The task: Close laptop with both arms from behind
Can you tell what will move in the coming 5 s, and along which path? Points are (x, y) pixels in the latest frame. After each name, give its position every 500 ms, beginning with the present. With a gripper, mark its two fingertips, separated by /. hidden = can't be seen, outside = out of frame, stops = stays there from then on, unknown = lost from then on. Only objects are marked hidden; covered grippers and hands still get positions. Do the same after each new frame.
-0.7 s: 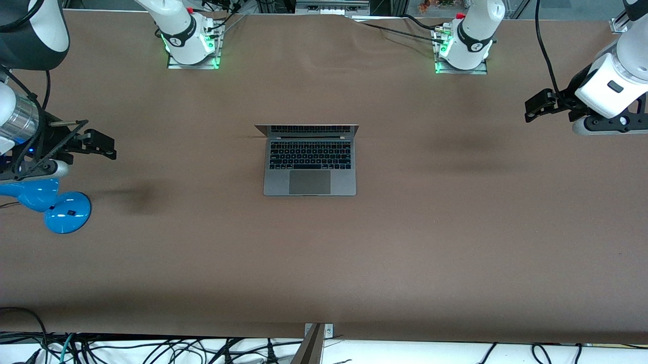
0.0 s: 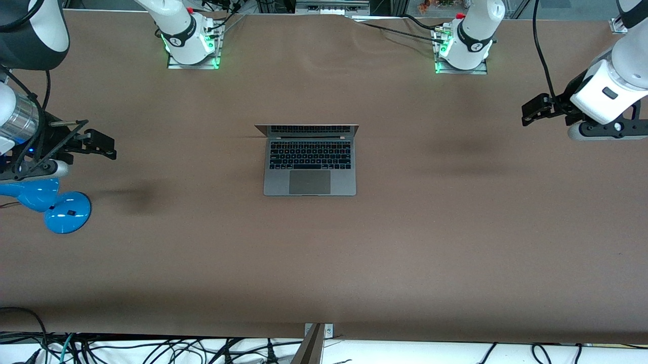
robot's left gripper: (523, 122)/(563, 121) (501, 122)/(540, 124) (448, 113)/(485, 115) (407, 107)/(441, 106) (375, 107)/(408, 103) (359, 107)/(374, 104) (354, 111)/(354, 111) (352, 122)/(352, 122) (351, 131)/(352, 131) (351, 136)/(352, 136) (353, 141)/(353, 141)
robot's right gripper: (75, 160)/(114, 156) (75, 160)/(114, 156) (85, 159)/(123, 154) (149, 153)/(183, 144) (188, 146)/(218, 138) (233, 121)/(246, 119) (253, 116)/(254, 116) (259, 114)/(259, 114) (262, 122)/(263, 122) (264, 133)/(265, 133) (265, 142)/(265, 142)

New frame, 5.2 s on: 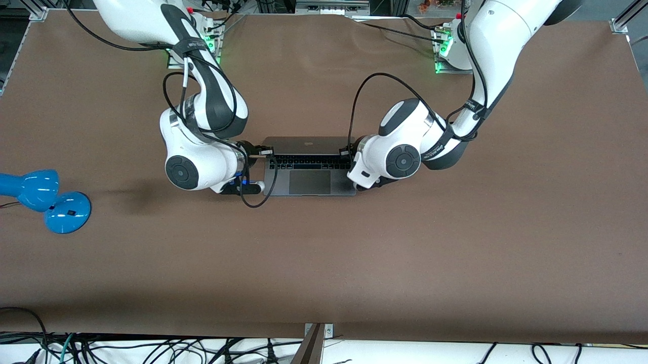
robot's left gripper: (352, 145)/(352, 145) (352, 153)/(352, 153) (351, 162)/(351, 162) (351, 168)/(351, 168) (349, 171)/(349, 171) (349, 174)/(349, 174) (349, 174)/(349, 174) (358, 180)/(373, 176) (392, 151)/(426, 149) (448, 121)/(485, 121) (503, 105)/(540, 108)
robot's right gripper: (266, 148)/(266, 148) (264, 157)/(264, 157) (264, 167)/(265, 167) (264, 176)/(264, 176) (266, 183)/(266, 183) (267, 187)/(267, 187) (267, 189)/(269, 188) (254, 198)/(273, 192) (204, 184)/(234, 181) (134, 163)/(169, 164) (91, 150)/(129, 153)

